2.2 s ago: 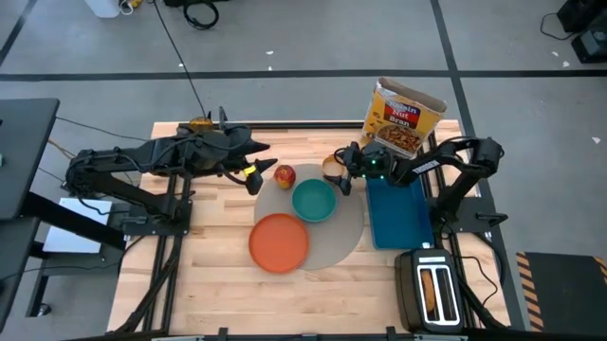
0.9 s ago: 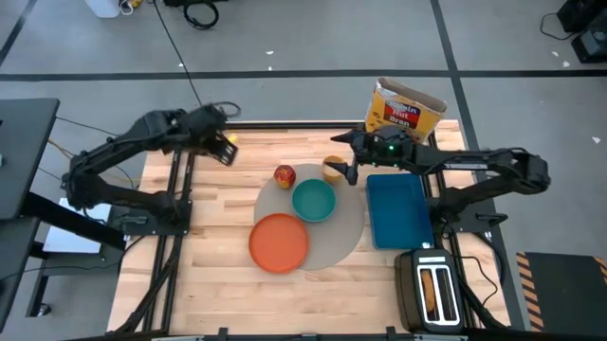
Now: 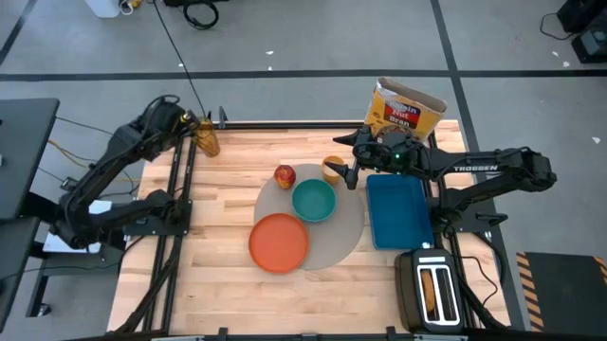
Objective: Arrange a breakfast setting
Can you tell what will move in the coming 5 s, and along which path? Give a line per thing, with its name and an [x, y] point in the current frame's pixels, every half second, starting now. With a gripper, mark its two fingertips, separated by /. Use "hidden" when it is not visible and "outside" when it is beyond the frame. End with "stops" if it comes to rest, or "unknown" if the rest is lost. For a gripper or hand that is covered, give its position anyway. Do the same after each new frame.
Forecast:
metal spoon: [201, 131] [201, 131] [199, 133] [196, 134] [194, 137] [215, 161] [263, 199] [274, 212] [283, 223] [282, 221] [291, 211]
robot's left gripper: [177, 134]/[186, 127] [181, 136]/[189, 129] [183, 131]/[187, 128] [193, 123]/[193, 123] [193, 106]/[194, 106] [232, 142]/[232, 142] [266, 213]/[266, 214] [273, 226]/[273, 226] [275, 225]/[275, 225] [278, 221]/[276, 223] [250, 187]/[244, 204]
robot's right gripper: [324, 162]/[333, 140] [324, 162]/[333, 140] [324, 161]/[333, 139] [325, 161]/[333, 138] [324, 158]/[332, 134] [319, 170]/[314, 148] [305, 197]/[289, 185] [305, 226]/[291, 219] [301, 224]/[296, 222] [300, 223]/[300, 223] [300, 215]/[300, 214]

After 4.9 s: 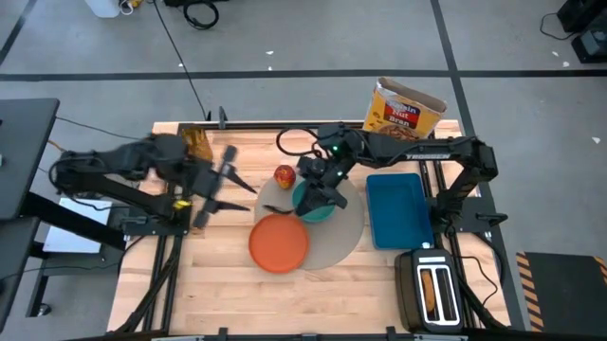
metal spoon: [282, 210] [349, 217] [354, 216] [350, 217] stops
bagel half: [428, 291] [428, 291] [428, 291] [428, 291] [428, 291] [428, 291] [428, 291] [428, 291] [421, 285] [387, 258] [324, 236]
robot's left gripper: [258, 195]/[251, 211] [224, 164]/[221, 180] [224, 167]/[221, 183] [224, 167]/[221, 183] [224, 168]/[221, 184] [224, 168]/[222, 184] [236, 173]/[233, 188] [246, 176]/[243, 191] [245, 178]/[243, 193] [245, 182]/[242, 197] [222, 164]/[219, 181]
robot's right gripper: [298, 216]/[297, 215] [354, 206]/[355, 206] [351, 215]/[352, 215] [347, 216]/[348, 216] [344, 215]/[350, 215] [373, 231]/[380, 229] [434, 288]/[451, 281] [425, 292]/[439, 289] [431, 290]/[432, 290] [429, 274]/[431, 274] [321, 237]/[322, 235]

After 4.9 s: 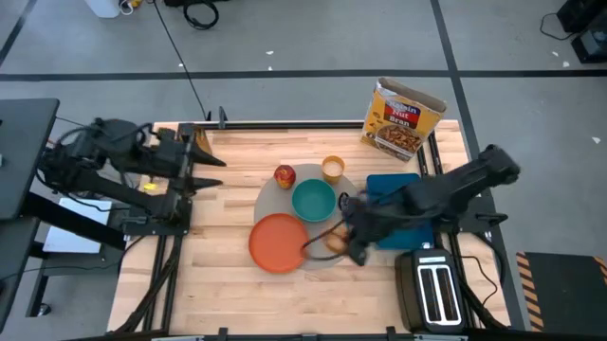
bagel half: [339, 238] [266, 227] [275, 243] stops
yellow cereal box: [402, 118] [402, 118] [402, 118] [402, 118] [402, 118] [402, 118] [402, 118] [402, 119] [406, 107] [392, 94] [374, 107]
robot's left gripper: [227, 167]/[224, 183] [212, 161]/[208, 178] [208, 163]/[203, 179] [207, 163]/[203, 179] [220, 166]/[216, 183] [250, 159]/[248, 175] [269, 145]/[270, 162] [291, 140]/[293, 156] [304, 129]/[307, 142] [323, 111]/[329, 126] [334, 106]/[337, 126]
robot's right gripper: [345, 241]/[345, 240] [275, 231]/[275, 230] [287, 245]/[285, 243] [301, 239]/[296, 229] [344, 133]/[356, 119] [386, 102]/[398, 89] [384, 106]/[394, 96] [379, 110]/[382, 107] [390, 98]/[390, 98] [386, 85]/[386, 85] [376, 105]/[376, 105]

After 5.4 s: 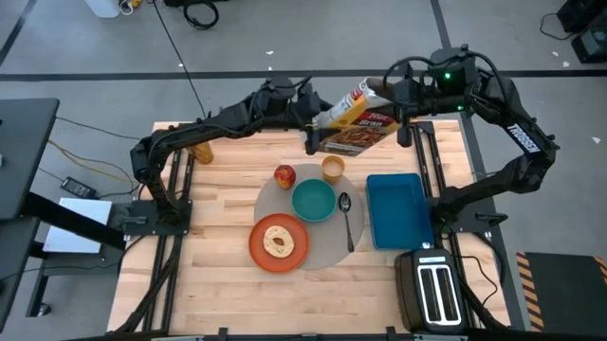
yellow cereal box: [359, 117] [353, 122] [351, 109] [300, 47] [304, 48] [308, 48] [313, 51] [327, 79] [355, 129] [377, 172] [373, 180]
robot's left gripper: [338, 111]/[341, 132] [343, 122]/[344, 130] [333, 110]/[333, 111] [281, 61]/[281, 62] [266, 57]/[266, 58] [290, 66]/[290, 66] [291, 65]/[292, 78] [235, 91]/[236, 114] [226, 100]/[233, 113] [253, 106]/[261, 117] [281, 122]/[289, 135]
robot's right gripper: [367, 111]/[367, 111] [363, 114]/[363, 114] [381, 89]/[384, 74] [411, 86]/[420, 58] [345, 102]/[342, 75] [350, 88]/[343, 65] [361, 84]/[356, 68] [377, 106]/[375, 90] [417, 144]/[415, 130] [414, 178]/[412, 166] [403, 183]/[401, 171]

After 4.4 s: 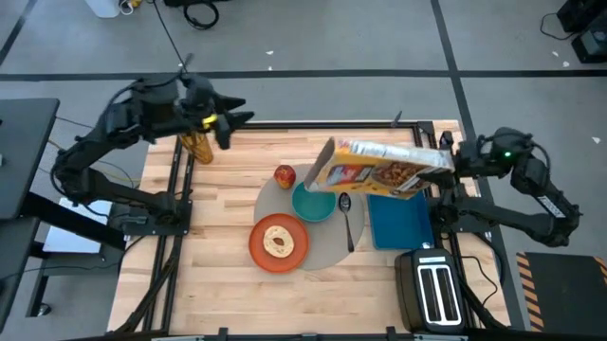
yellow cereal box: [377, 169] [375, 180] [366, 178] [360, 177] [354, 176] [346, 179] [339, 183] [331, 188] stops
robot's left gripper: [245, 102]/[253, 114] [280, 121]/[288, 133] [282, 126]/[289, 139] [275, 128]/[282, 141] [271, 122]/[278, 136] [270, 119]/[277, 134] [259, 117]/[266, 132] [256, 120]/[263, 135] stops
robot's right gripper: [415, 174]/[413, 161] [405, 183]/[403, 171] [398, 176]/[395, 164] [390, 172]/[387, 159] [384, 171]/[381, 158] [376, 173]/[372, 160] [367, 177]/[363, 164] [359, 180]/[354, 167] stops

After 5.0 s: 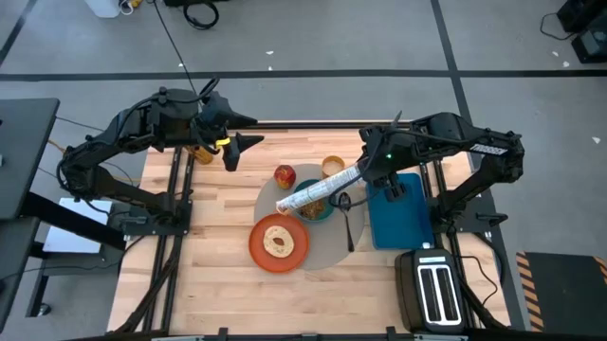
yellow cereal box: [334, 185] [336, 186] [339, 188] [343, 189] [340, 189] [337, 184] [338, 185] [335, 187] [338, 179] [349, 162] [368, 144]
robot's left gripper: [257, 122]/[263, 137] [258, 123]/[264, 138] [257, 123]/[263, 138] [257, 121]/[263, 136] [258, 121]/[264, 136] [259, 121]/[265, 136] [259, 121]/[265, 136] [259, 120]/[265, 136] [261, 120]/[266, 136] [264, 126]/[268, 143] [257, 102]/[261, 122]
robot's right gripper: [363, 178]/[357, 164] [363, 179]/[358, 166] [368, 181]/[362, 167] [375, 182]/[370, 168] [374, 184]/[369, 170] [369, 176]/[365, 162] [375, 178]/[371, 164] [374, 184]/[369, 170] [370, 174]/[366, 160] [375, 170]/[372, 157] [393, 166]/[392, 154]

